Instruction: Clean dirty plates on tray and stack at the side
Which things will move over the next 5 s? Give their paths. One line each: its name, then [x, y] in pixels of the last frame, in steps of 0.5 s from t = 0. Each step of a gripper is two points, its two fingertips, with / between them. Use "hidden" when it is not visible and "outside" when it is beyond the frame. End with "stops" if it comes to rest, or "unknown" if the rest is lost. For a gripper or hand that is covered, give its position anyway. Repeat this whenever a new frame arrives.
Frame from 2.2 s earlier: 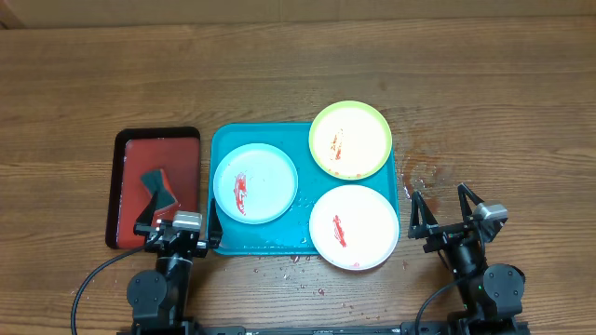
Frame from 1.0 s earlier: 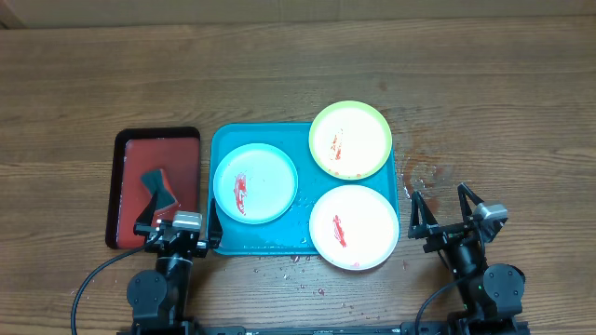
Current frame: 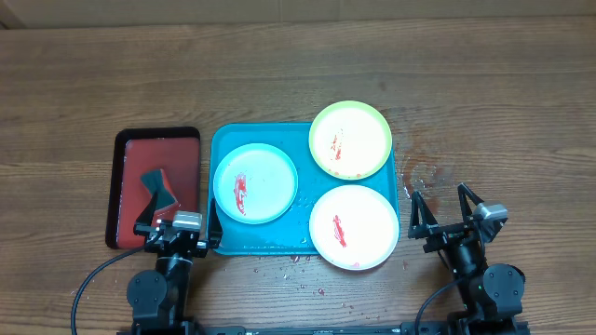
robot's left gripper: [159, 193]/[211, 200] [159, 193]/[211, 200] [159, 193]/[211, 200] [169, 189]/[220, 200] [153, 186]/[210, 195] [165, 160]/[217, 166] [174, 143]/[220, 140] [114, 155]/[162, 136] [105, 157]/[152, 140] [118, 178]/[157, 163] [145, 189]/[160, 184]
robot's right gripper: [416, 193]/[459, 187] [416, 193]/[460, 187] [416, 193]/[460, 187] [414, 194]/[457, 188] [426, 188]/[473, 180] [407, 162]/[450, 153] [368, 137]/[403, 141] [298, 170]/[322, 168] [298, 180]/[306, 179] [298, 178]/[298, 178] [299, 179]/[299, 179]

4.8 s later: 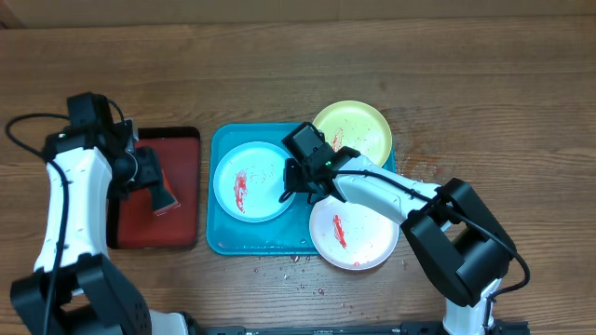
green and red sponge: [159, 192] [160, 192] [157, 181] [175, 159] [218, 158] [241, 189] [235, 193] [248, 191] [259, 191] [235, 198] [233, 193]
robot's left gripper: [131, 184]/[159, 176] [149, 188]/[163, 184] [160, 189]/[160, 189] [150, 152]/[150, 152] [236, 149]/[236, 149] [246, 184]/[246, 184] [246, 179]/[246, 179] [249, 200]/[249, 200] [248, 160]/[249, 160] [264, 198]/[264, 198] [230, 196]/[230, 196]

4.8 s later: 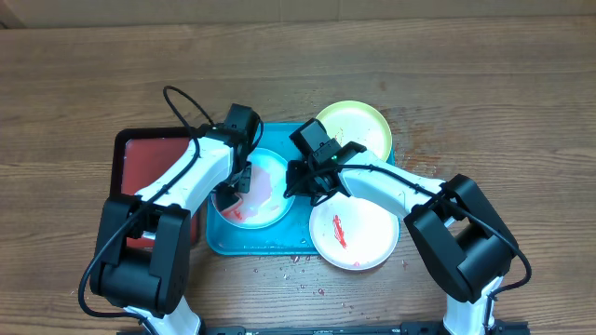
light blue plate: [253, 188] [253, 188] [253, 188] [253, 188] [255, 184] [260, 164] [264, 148] [262, 153] [268, 163] [389, 121] [441, 158]
green and red sponge: [230, 193] [238, 194] [246, 196] [249, 177] [224, 146] [197, 138] [197, 141] [197, 143] [198, 145] [203, 146] [205, 146]
robot's left gripper: [221, 186]/[221, 186] [264, 204]/[264, 204] [212, 177]/[212, 177] [277, 198]/[277, 198] [207, 123]/[207, 123] [194, 130]/[195, 130] [195, 133]/[195, 133] [195, 134]/[195, 134] [195, 137]/[195, 137] [200, 137]/[200, 137] [202, 138]/[202, 138]
robot's right gripper: [296, 186]/[296, 186] [296, 187]/[296, 187] [295, 186]/[295, 186] [296, 186]/[296, 186] [303, 188]/[303, 188] [305, 163]/[306, 163] [307, 145]/[307, 145] [305, 146]/[305, 146] [315, 166]/[315, 166] [426, 139]/[426, 139] [475, 193]/[475, 193]

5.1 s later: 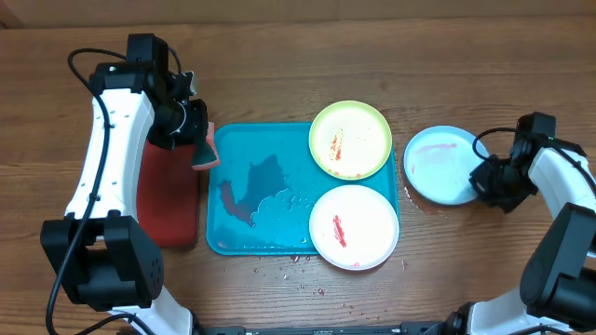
white plate: [354, 227] [354, 227] [349, 227] [320, 221] [272, 197] [270, 199] [268, 201] [266, 203] [266, 203] [265, 203] [264, 209]
green and red sponge: [205, 146] [205, 146] [205, 146] [208, 148] [221, 158] [234, 178] [248, 199] [259, 214] [266, 210] [273, 207] [241, 203]
robot's left gripper: [202, 138]/[202, 138] [202, 138]/[202, 138] [202, 138]/[202, 138] [201, 137]/[201, 137] [233, 153]/[233, 153] [254, 193]/[254, 193] [252, 180]/[252, 180] [270, 216]/[270, 216] [244, 180]/[244, 180] [275, 204]/[275, 204] [234, 197]/[234, 197]
robot's right gripper: [474, 195]/[476, 197] [420, 189]/[437, 197] [392, 226]/[398, 226] [351, 222]/[351, 222] [314, 207]/[314, 207] [312, 208]/[312, 208] [312, 208]/[312, 208] [311, 210]/[311, 210] stops

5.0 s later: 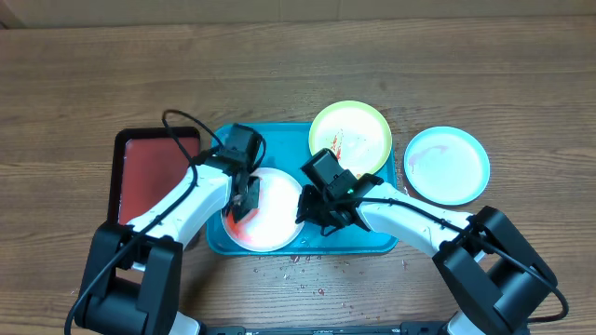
white plate: [264, 209] [264, 204] [261, 210] [264, 206] [284, 185] [288, 157] [288, 152] [344, 141] [435, 133] [446, 164] [447, 165]
green and red sponge: [241, 203] [273, 191] [245, 199] [254, 170] [222, 130] [222, 140] stops
robot's left gripper: [234, 197]/[234, 197] [273, 191]/[273, 191] [234, 201]/[234, 201] [250, 160]/[250, 160] [218, 119]/[218, 119] [219, 134]/[219, 134] stops
robot's right gripper: [307, 212]/[307, 212] [308, 213]/[308, 213] [306, 213]/[306, 213] [308, 215]/[308, 215] [333, 188]/[333, 188] [344, 163]/[344, 163] [342, 156]/[342, 156] [374, 158]/[374, 158] [488, 177]/[488, 177] [451, 163]/[468, 181] [376, 161]/[386, 166]

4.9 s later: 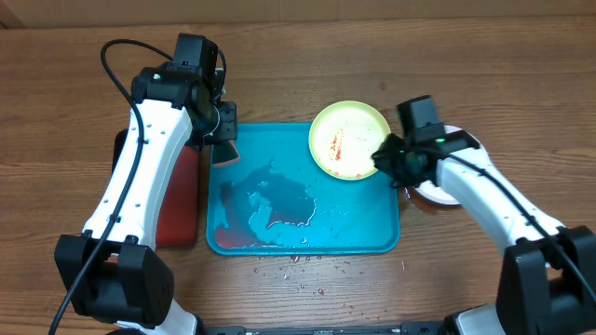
yellow-green plate: [350, 140] [336, 156] [316, 180] [302, 191] [296, 185] [286, 189] [286, 182] [291, 171] [289, 173] [286, 176] [289, 181]
green and red sponge: [223, 143] [223, 143] [223, 143] [227, 146] [237, 154] [255, 176] [272, 180] [284, 172] [277, 166] [271, 161] [255, 152]
robot's left gripper: [221, 135]/[221, 135] [221, 135]/[221, 135] [221, 135]/[221, 135] [221, 135]/[221, 135] [235, 144]/[236, 144] [259, 173]/[259, 173] [285, 206]/[286, 206] [266, 155]/[266, 155] [298, 148]/[298, 148] [312, 168]/[312, 168] [238, 139]/[238, 139]
robot's right gripper: [382, 162]/[393, 169] [369, 179]/[371, 180] [325, 200]/[351, 198] [344, 180]/[354, 177] [337, 192]/[337, 192] [320, 197]/[320, 197] [325, 196]/[325, 196] [329, 189]/[329, 189] [328, 189]/[328, 189] stops

